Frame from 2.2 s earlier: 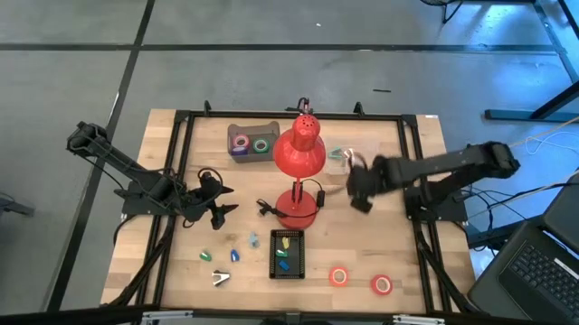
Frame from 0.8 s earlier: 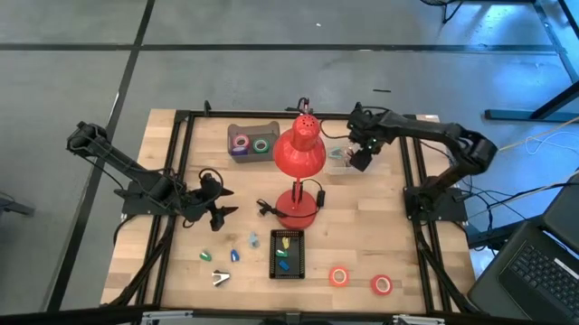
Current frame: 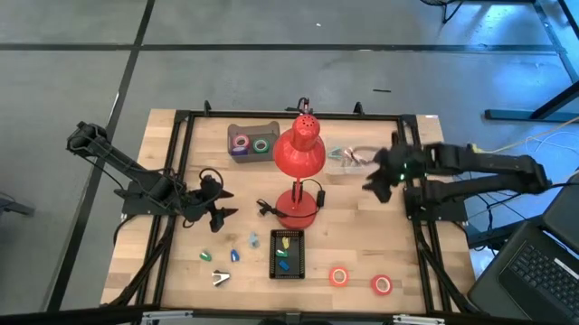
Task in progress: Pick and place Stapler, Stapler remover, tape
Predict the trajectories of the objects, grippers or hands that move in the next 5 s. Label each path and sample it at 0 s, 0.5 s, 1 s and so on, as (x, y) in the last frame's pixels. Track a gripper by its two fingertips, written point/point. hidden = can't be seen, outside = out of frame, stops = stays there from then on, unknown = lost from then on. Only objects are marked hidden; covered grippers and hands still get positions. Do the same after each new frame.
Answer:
green mini stapler: (205, 255) (205, 255) (205, 255) (207, 257) (193, 264) (175, 272) stops
robot's left gripper: (234, 197)/(238, 210) (232, 209)/(235, 222) (222, 235)/(224, 247) (204, 251)/(204, 265) (217, 240)/(212, 255) (220, 240)/(218, 256) (231, 243)/(224, 258) (240, 239)/(230, 252) (244, 253)/(233, 266) (245, 258)/(235, 269) (241, 268)/(240, 270)
robot's right gripper: (362, 187)/(367, 179) (353, 246)/(348, 235) (346, 271)/(342, 259) stops

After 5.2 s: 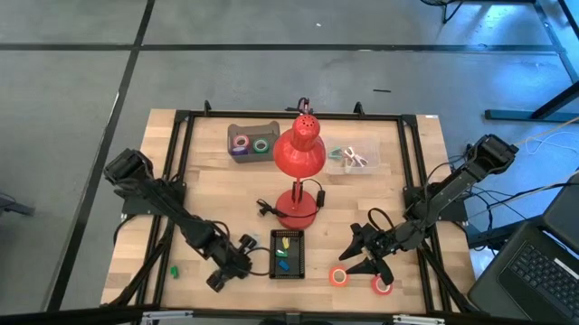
blue mini stapler: hidden (286, 245) hidden hidden (296, 255) stops
orange tape roll: (338, 276) (338, 276) (338, 276) (338, 276) (338, 276) (338, 276) (338, 276) (338, 276) (338, 276) (327, 262) (315, 249)
robot's left gripper: (247, 271)/(245, 274) (286, 245)/(285, 248) (291, 254)/(290, 256) (297, 253)/(293, 259) (293, 241)/(287, 255) (264, 225)/(261, 240) (241, 209)/(241, 223) (239, 201)/(240, 214) (239, 201)/(240, 215) (238, 201)/(239, 214) (241, 196)/(243, 208)
robot's right gripper: (345, 272)/(339, 259) (345, 272)/(339, 259) (345, 272)/(339, 259) (346, 273)/(339, 260) (346, 273)/(339, 260) (346, 273)/(341, 260) (349, 266)/(349, 257) (349, 265)/(351, 256) (341, 273)/(343, 263) (343, 255)/(344, 253) (327, 233)/(327, 231)

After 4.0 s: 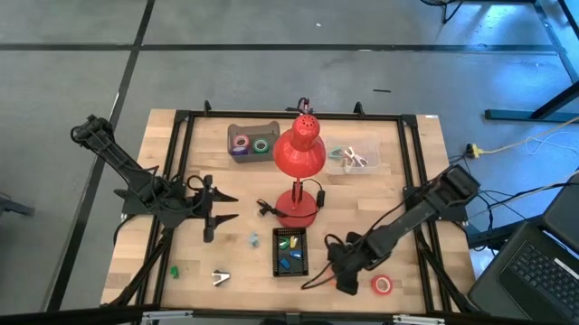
orange tape roll: (338, 276) (327, 262) (315, 249) (304, 235) (303, 235) (302, 235) (300, 231) (298, 227) (297, 223) (297, 226) (293, 220)
robot's left gripper: (239, 201)/(240, 215) (238, 201)/(239, 214) (241, 196)/(243, 208) (269, 223)/(267, 237) (289, 228)/(285, 242) (301, 232)/(296, 246) (303, 233)/(298, 247) (303, 229)/(299, 244) (304, 224)/(301, 238) (302, 234)/(302, 236) (301, 234)/(301, 236)
robot's right gripper: (341, 273)/(343, 263) (343, 255)/(344, 253) (327, 233)/(327, 231) (302, 227)/(302, 224) (300, 224)/(300, 221) (298, 223)/(298, 221) (297, 223)/(297, 220) (297, 225)/(297, 222) (294, 215)/(295, 212) (295, 217)/(295, 213) (317, 233)/(317, 219)

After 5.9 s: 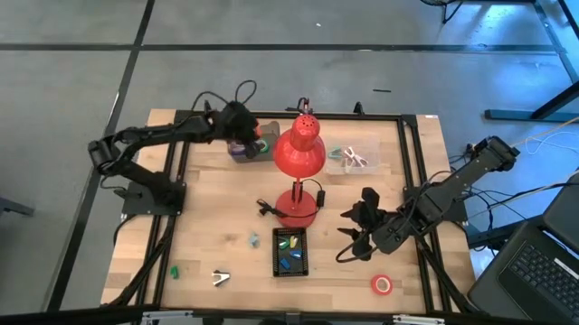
robot's left gripper: (259, 137)/(260, 138) (265, 143)/(266, 144) (252, 141)/(258, 151) (246, 168)/(250, 180) (233, 226)/(234, 239) (220, 254)/(219, 269) (225, 249)/(225, 263) (221, 259)/(220, 273) (217, 263)/(216, 277) (216, 269)/(215, 280) (209, 277)/(209, 279)

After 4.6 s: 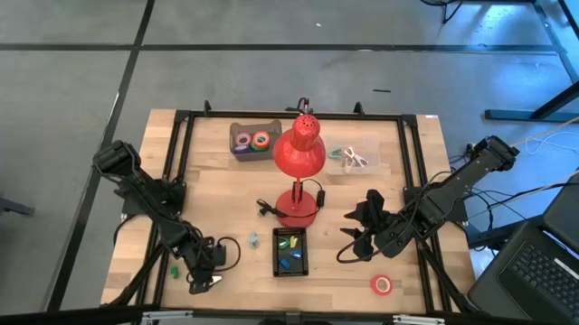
white staple remover: (214, 279) (221, 283) (228, 286) (270, 277) (291, 234) (302, 231) (304, 231) (305, 231) (305, 231) (309, 226) hidden
robot's left gripper: (214, 271)/(212, 282) (209, 278)/(209, 279) (225, 279)/(224, 280) (271, 269)/(270, 271) (295, 233)/(295, 235) (304, 223)/(303, 225) (307, 224)/(306, 225) (306, 224)/(306, 225) (306, 223)/(305, 226) (307, 216)/(305, 226) (308, 208)/(306, 223)
robot's right gripper: (341, 229)/(345, 217) (341, 229)/(345, 217) (341, 229)/(345, 217) (333, 239)/(336, 225) (319, 258)/(319, 243) (306, 240)/(308, 226) (302, 243)/(304, 230) (301, 237)/(302, 232) (302, 235)/(302, 235) (306, 231)/(306, 231) (359, 195)/(359, 195)

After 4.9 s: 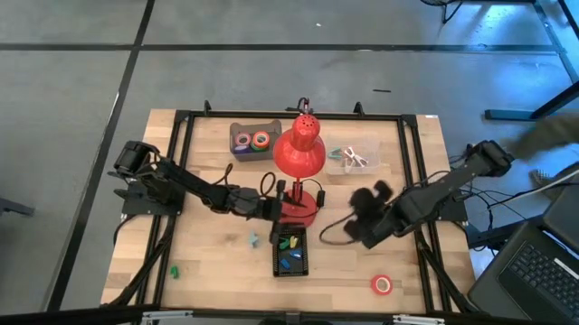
robot's right gripper: (349, 206)/(349, 206) (357, 169)/(357, 169) (343, 159)/(343, 159) (337, 164)/(337, 163) (339, 167)/(342, 162) (353, 222)/(354, 218) (376, 289)/(378, 285) (391, 284)/(393, 280) (382, 275)/(384, 271) (385, 281)/(387, 276) (387, 282)/(391, 272)

